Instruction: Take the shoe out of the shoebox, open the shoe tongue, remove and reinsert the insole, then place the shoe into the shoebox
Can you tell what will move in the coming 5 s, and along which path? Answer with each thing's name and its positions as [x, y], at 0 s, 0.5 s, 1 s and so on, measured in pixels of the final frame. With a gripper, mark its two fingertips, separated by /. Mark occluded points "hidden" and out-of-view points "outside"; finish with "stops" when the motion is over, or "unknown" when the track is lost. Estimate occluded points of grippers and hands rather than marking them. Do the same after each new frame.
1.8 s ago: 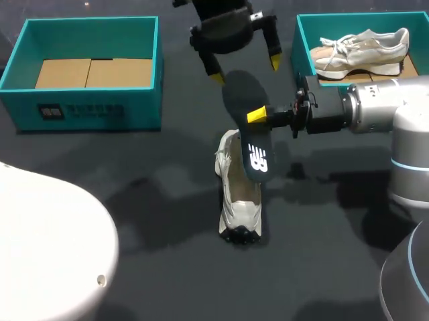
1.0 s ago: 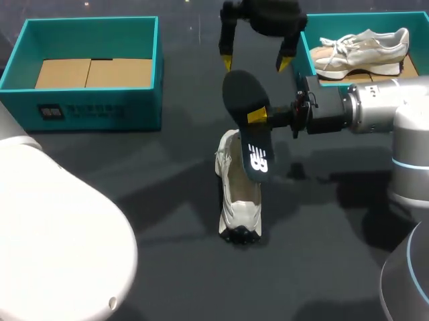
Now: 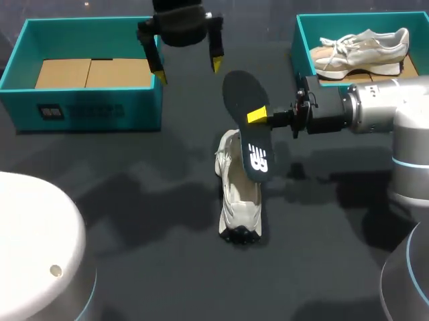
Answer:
black insole with white logo: [249, 124] [249, 124] [249, 124] [249, 124] [249, 123] [241, 121] [234, 122] [231, 123] [231, 125] [229, 128] [216, 137]
robot's left gripper: [210, 71]/[166, 82] [211, 72]/[171, 92] [206, 68]/[175, 96] [201, 79]/[180, 108] [201, 84]/[188, 114] [217, 89]/[209, 121] [229, 95]/[225, 115] [234, 100]/[232, 112] [236, 106]/[235, 108] [233, 108]/[233, 110] [219, 120]/[219, 121]
robot's right gripper: [247, 120]/[247, 121] [247, 120]/[247, 121] [247, 120]/[247, 121] [247, 120]/[247, 121] [247, 119]/[247, 120] [238, 116]/[238, 117] [231, 117]/[231, 119] [227, 117]/[227, 119] [228, 118]/[227, 120] [246, 113]/[243, 127] [275, 114]/[270, 132]

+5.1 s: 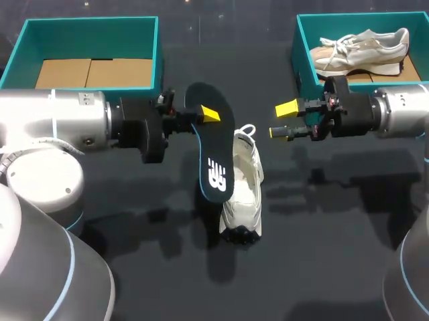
black insole with white logo: [213, 140] [207, 141] [211, 152] [215, 161] [216, 164] [216, 170] [215, 178] [219, 180] [225, 182] [232, 184] [240, 184]
robot's left gripper: [218, 120]/[217, 122] [212, 118]/[212, 121] [227, 138]/[226, 141] [227, 153]/[226, 156] [223, 162]/[223, 165] [220, 173]/[220, 176] [223, 182]/[222, 184] [231, 183]/[231, 185] [236, 184]/[236, 187] [245, 187]/[244, 190] [252, 185]/[252, 188]
robot's right gripper: [275, 114]/[270, 132] [288, 130]/[284, 133] [306, 155]/[302, 146] [307, 167]/[303, 150] [299, 181]/[296, 156] [283, 204]/[280, 173] [274, 212]/[272, 181] [263, 215]/[264, 185] stops

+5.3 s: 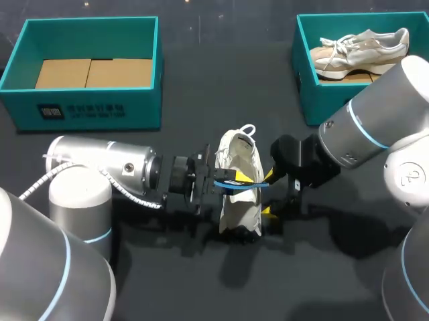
robot's left gripper: [253, 185]/[252, 188] [253, 184]/[252, 186] [250, 184]/[250, 186] [245, 188]/[245, 190] [246, 186]/[246, 189] [247, 180]/[247, 186] [248, 171]/[248, 189] [250, 181]/[250, 188] [247, 183]/[247, 185] [251, 181]/[250, 188] [250, 182]/[250, 192]

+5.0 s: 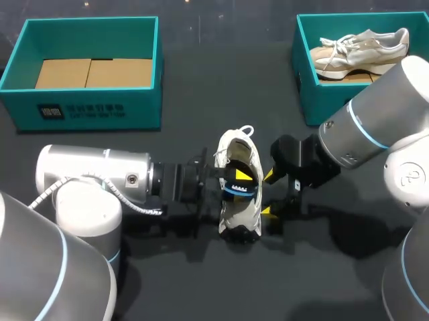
robot's left gripper: [250, 182]/[250, 192] [249, 186]/[248, 188] [254, 182]/[253, 190] [247, 181]/[245, 194] [246, 185]/[246, 187] [249, 179]/[247, 190] [243, 189]/[242, 191] [247, 187]/[246, 190] [238, 184]/[235, 194] [226, 185]/[220, 196] [197, 177]/[189, 186]
robot's right gripper: [264, 216]/[266, 186] [264, 216]/[266, 186] [264, 216]/[266, 186] [264, 216]/[266, 186] [264, 216]/[266, 186] [264, 216]/[266, 186] [264, 216]/[266, 186] [264, 216]/[266, 186] [267, 215]/[270, 185] [302, 207]/[306, 178] [320, 201]/[322, 172]

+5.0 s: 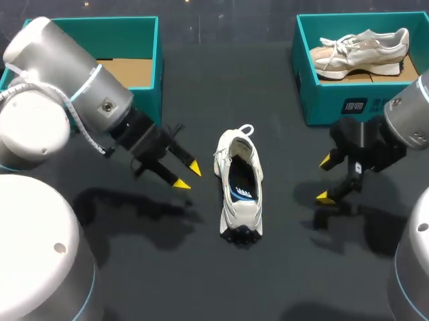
robot's left gripper: [197, 177]/[189, 186] [161, 156]/[161, 156] [178, 151]/[178, 151] [203, 151]/[203, 151] [222, 164]/[221, 164] [227, 186]/[226, 186] [228, 202]/[228, 202] [231, 191]/[231, 191] [235, 201]/[235, 201] [243, 199]/[243, 199] [239, 211]/[239, 211]
robot's right gripper: [320, 201]/[322, 172] [331, 194]/[335, 166] [366, 186]/[368, 158] stops

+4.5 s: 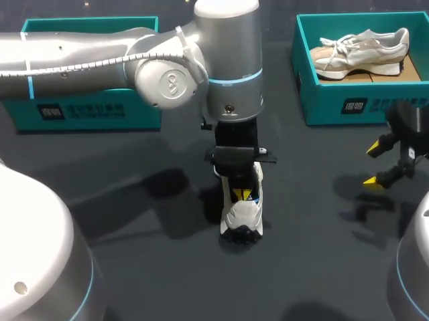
robot's left gripper: [243, 199]/[243, 199] [239, 211]/[239, 211] [250, 204]/[250, 204] [250, 216]/[250, 216] [249, 203]/[249, 203] [241, 212]/[241, 212] [250, 200]/[250, 200] [243, 181]/[243, 181] [245, 179]/[240, 180] [250, 176]/[234, 179] [260, 172]/[224, 177]

